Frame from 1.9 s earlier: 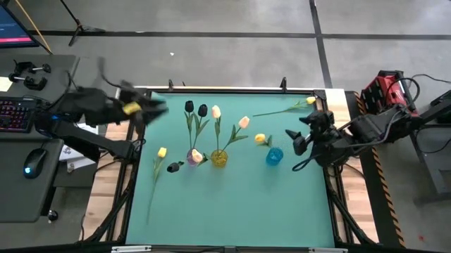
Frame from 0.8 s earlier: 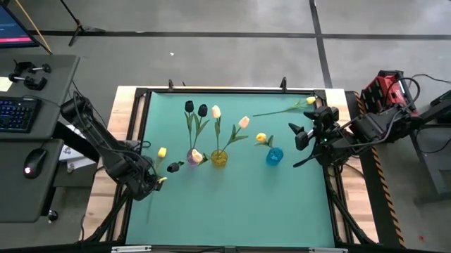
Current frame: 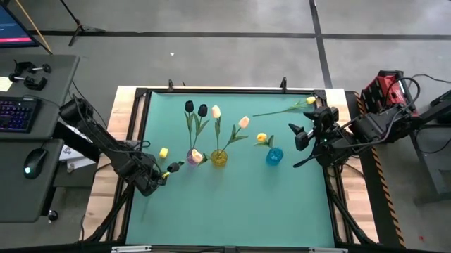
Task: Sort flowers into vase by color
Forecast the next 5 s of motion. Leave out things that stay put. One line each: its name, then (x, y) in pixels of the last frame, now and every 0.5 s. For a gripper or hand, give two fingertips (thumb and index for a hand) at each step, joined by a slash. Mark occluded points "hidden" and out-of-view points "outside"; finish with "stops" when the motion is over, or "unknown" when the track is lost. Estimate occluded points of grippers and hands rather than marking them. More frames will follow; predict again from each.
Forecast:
yellow tulip with green stem: (156, 180) (151, 146) (139, 68) (231, 82) (259, 91) (258, 92) (258, 92) (280, 90) (302, 89) (283, 114) (283, 115)
robot's left gripper: (155, 178)/(156, 178) (152, 149)/(152, 149) (147, 75)/(147, 75) (234, 87)/(234, 87) (262, 98)/(262, 98) (261, 99)/(261, 99) (261, 99)/(261, 99) (256, 92)/(256, 96) (218, 77)/(219, 89) (206, 86)/(207, 97) (201, 83)/(202, 93)
robot's right gripper: (289, 124)/(303, 114) (289, 126)/(302, 116) (286, 125)/(300, 115) (271, 125)/(280, 111) (266, 97)/(276, 82) (253, 100)/(258, 85) (253, 94)/(254, 88) (257, 91)/(257, 91) (294, 89)/(294, 89) (279, 116)/(279, 116) (280, 115)/(280, 115)

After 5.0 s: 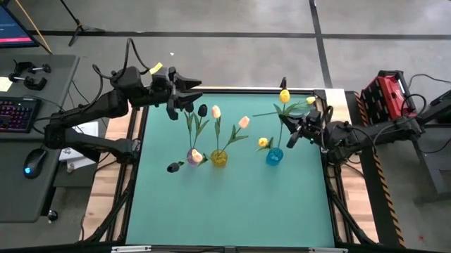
yellow tulip with green stem: (283, 115) (278, 121) (274, 127) stops
yellow tulip with green stem: (290, 108) (290, 108) (290, 108) (290, 108) (290, 108) (290, 108) (290, 108) (290, 112) (299, 99) (308, 93) (298, 106)
robot's left gripper: (201, 83)/(202, 93) (201, 83)/(202, 93) (201, 84)/(202, 94) (201, 84)/(202, 94) (193, 67)/(199, 74) (188, 55)/(195, 62) (185, 54)/(192, 61) (185, 56)/(192, 62) (185, 56)/(192, 62) (196, 63)/(199, 68) (200, 72)/(201, 79)
robot's right gripper: (280, 115)/(280, 115) (276, 122)/(276, 122) (277, 130)/(280, 125) (298, 130)/(309, 129) (303, 115)/(309, 123) (291, 102)/(296, 110) (290, 105)/(292, 114) (294, 114)/(294, 115) (294, 84)/(294, 84) (305, 96)/(305, 96) (299, 106)/(299, 106)

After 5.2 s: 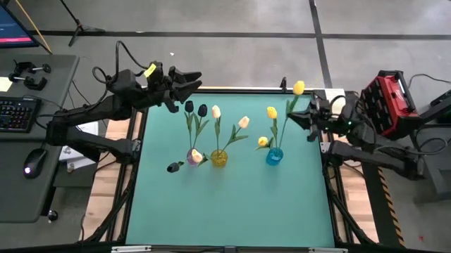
yellow tulip with green stem: (290, 110) (285, 122) (283, 130) (281, 135) (278, 141) stops
robot's left gripper: (201, 74)/(201, 81) (200, 73)/(201, 80) (200, 73)/(201, 80) (200, 73)/(201, 80) (200, 73)/(200, 80) (191, 72)/(191, 80) (198, 91)/(199, 102) (181, 109)/(180, 113) (173, 122)/(173, 122) stops
robot's right gripper: (288, 113)/(288, 113) (285, 123)/(285, 123) (281, 131)/(281, 131) (281, 134)/(281, 134) (283, 147)/(281, 138) (297, 152)/(294, 141) (304, 148)/(302, 142) (302, 144)/(302, 144) (300, 137)/(300, 137) (301, 136)/(301, 136) (291, 144)/(291, 144)

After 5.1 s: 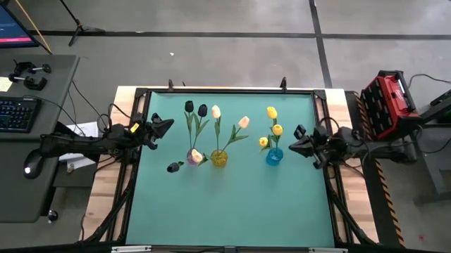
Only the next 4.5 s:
human hand: outside outside outside outside outside (1, 191)/(11, 187) (18, 169)/(29, 157) (21, 164)/(33, 151) stops
robot's left gripper: (175, 122)/(175, 122) (176, 123)/(176, 123) (176, 134)/(176, 134) stops
robot's right gripper: (289, 147)/(289, 147) (281, 154)/(281, 154) (286, 153)/(286, 153) stops

